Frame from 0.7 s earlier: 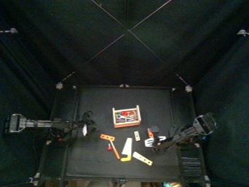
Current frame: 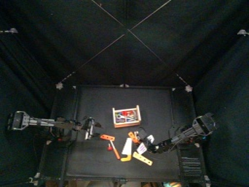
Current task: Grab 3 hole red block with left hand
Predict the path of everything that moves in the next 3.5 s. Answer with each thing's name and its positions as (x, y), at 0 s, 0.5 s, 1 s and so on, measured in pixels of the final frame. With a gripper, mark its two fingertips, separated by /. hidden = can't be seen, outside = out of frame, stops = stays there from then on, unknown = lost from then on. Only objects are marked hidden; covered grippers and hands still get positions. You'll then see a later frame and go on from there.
red three-hole block: (134, 138) (126, 139) (123, 139) stops
left gripper: (101, 135)/(102, 127) (107, 138)/(110, 128) (113, 142)/(117, 131) (118, 143)/(121, 133) (119, 143)/(122, 134) (119, 142)/(122, 134) stops
right gripper: (135, 141)/(138, 139) (127, 143)/(129, 140) (125, 143)/(127, 139) stops

